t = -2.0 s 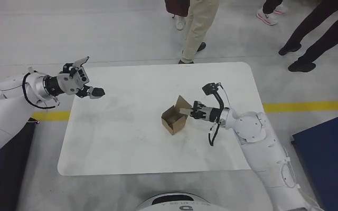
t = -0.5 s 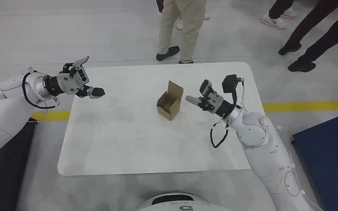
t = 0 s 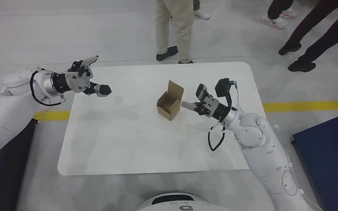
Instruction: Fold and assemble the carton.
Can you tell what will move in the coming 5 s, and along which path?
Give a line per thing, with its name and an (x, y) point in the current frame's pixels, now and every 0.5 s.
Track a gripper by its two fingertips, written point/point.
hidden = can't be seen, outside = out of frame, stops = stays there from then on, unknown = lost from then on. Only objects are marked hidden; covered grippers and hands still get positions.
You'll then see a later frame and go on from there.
small brown cardboard carton: (170, 102) (170, 102) (170, 102) (170, 103) (173, 104) (173, 104) (172, 103) (168, 105) (169, 105) (166, 111) (168, 113)
left gripper: (98, 56)/(111, 91) (136, 75)/(129, 93) (138, 76)/(132, 94) (152, 84)/(147, 97) (161, 90)/(158, 105) (146, 80)/(151, 95) (136, 91)/(142, 103) (130, 89)/(137, 101) (127, 88)/(134, 100) stops
right gripper: (182, 103)/(201, 84) (171, 122)/(191, 97) (168, 123)/(188, 98) (174, 122)/(194, 100) (179, 122)/(200, 102) (177, 107)/(199, 95) (173, 104)/(184, 97) (174, 104)/(178, 98) (172, 108)/(175, 99) (169, 107)/(172, 102) (170, 107)/(175, 102)

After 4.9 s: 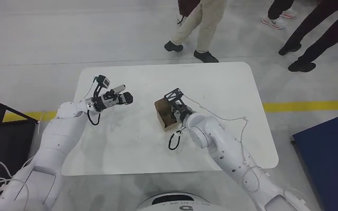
small brown cardboard carton: (167, 113) (168, 109) (168, 109) (168, 109) (167, 109) (165, 108) (163, 105) stops
left gripper: (125, 86)/(132, 100) (133, 88)/(134, 101) (139, 94)/(133, 104) (154, 105)/(141, 109) (162, 110)/(148, 112) (163, 110)/(150, 111) (163, 109)/(151, 110) (162, 108)/(150, 108) (160, 104)/(148, 105) (156, 87)/(141, 95) (153, 73)/(141, 87)
right gripper: (171, 108)/(174, 103) (165, 105)/(181, 100) (171, 105)/(189, 94) (171, 112)/(188, 100) (171, 115)/(188, 104) (169, 117)/(186, 106) (169, 119)/(185, 107) (169, 120)/(186, 107) (169, 121)/(186, 106) (164, 123)/(182, 104) (160, 124)/(177, 107)

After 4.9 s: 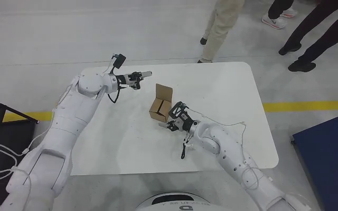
left gripper: (152, 73)/(139, 87) (160, 76)/(148, 90) (166, 80)/(155, 93) (159, 83)/(152, 96) (157, 82)/(150, 95) (169, 87)/(157, 98) (166, 92)/(155, 102) (154, 90)/(148, 102) (141, 82)/(143, 95) (147, 87)/(143, 96) (152, 92)/(144, 96)
right gripper: (158, 124)/(176, 107) (164, 122)/(181, 107) (170, 119)/(186, 106) (172, 113)/(191, 102) (164, 123)/(184, 105) (167, 121)/(183, 107) (174, 117)/(190, 105) (176, 113)/(192, 103) (177, 107)/(195, 98) (175, 109)/(193, 100) (172, 111)/(191, 102)

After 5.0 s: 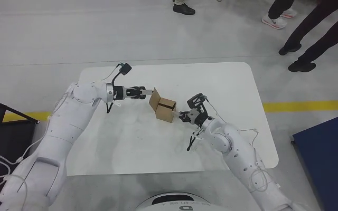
left gripper: (152, 92)/(144, 96) (152, 92)/(146, 95) (153, 93)/(147, 95) (147, 92)/(138, 96) (142, 95)/(130, 100) (155, 104)/(143, 105) (160, 106)/(147, 107) (162, 105)/(149, 106) stops
right gripper: (172, 111)/(191, 102) (170, 115)/(190, 104) (169, 118)/(189, 106) (169, 122)/(188, 107) (164, 128)/(182, 107) (157, 131)/(175, 109) (161, 130)/(180, 108) (163, 129)/(183, 108) (161, 129)/(179, 107) (158, 128)/(175, 107) (157, 129)/(174, 108)

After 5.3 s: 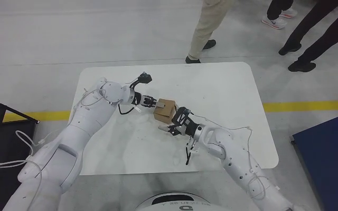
left gripper: (164, 105)/(152, 106) (164, 104)/(152, 105) (165, 104)/(152, 105) (164, 102)/(151, 104) (164, 100)/(151, 102) (163, 98)/(151, 103) (162, 98)/(150, 103) (163, 100)/(150, 105) (163, 101)/(151, 105) (163, 103)/(150, 106) (163, 105)/(150, 107)
right gripper: (158, 127)/(176, 104) (175, 108)/(193, 96) (169, 109)/(187, 96) (166, 109)/(183, 96) (165, 108)/(182, 94) (167, 108)/(182, 94) (172, 106)/(189, 93) (170, 107)/(188, 94) (168, 106)/(185, 94) (166, 107)/(183, 95) (165, 109)/(181, 97)

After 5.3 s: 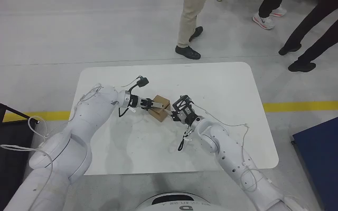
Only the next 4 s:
left gripper: (163, 106)/(149, 108) (164, 103)/(152, 107) (165, 100)/(154, 105) (162, 96)/(153, 103) (144, 87)/(139, 96) (129, 80)/(128, 90) stops
right gripper: (164, 110)/(180, 98) (166, 107)/(182, 95) (168, 104)/(185, 93) (169, 102)/(185, 92) (166, 101)/(177, 98) (164, 101)/(170, 103) (170, 106)/(176, 110) (182, 111)/(187, 118) (184, 104)/(187, 114)

